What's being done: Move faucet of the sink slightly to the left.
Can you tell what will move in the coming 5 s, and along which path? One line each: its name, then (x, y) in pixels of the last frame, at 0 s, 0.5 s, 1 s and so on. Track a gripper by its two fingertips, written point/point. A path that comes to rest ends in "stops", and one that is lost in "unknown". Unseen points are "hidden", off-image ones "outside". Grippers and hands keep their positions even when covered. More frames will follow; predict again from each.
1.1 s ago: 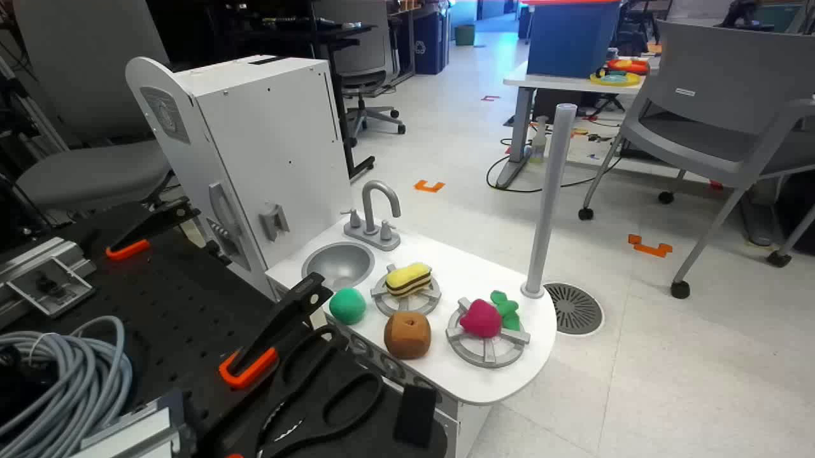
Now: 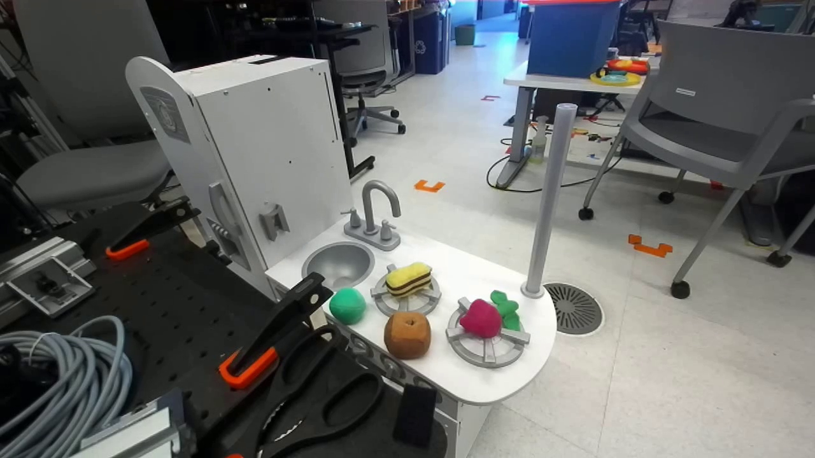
gripper: outside (373, 51)/(324, 68) (396, 151)/(357, 141) (392, 170)/(354, 161) (402, 191)/(363, 187) (402, 199)/(363, 202) (404, 201)/(366, 209) (397, 210)/(359, 220) (368, 231)/(329, 239) (321, 252)/(279, 255) (325, 234)/(281, 232)

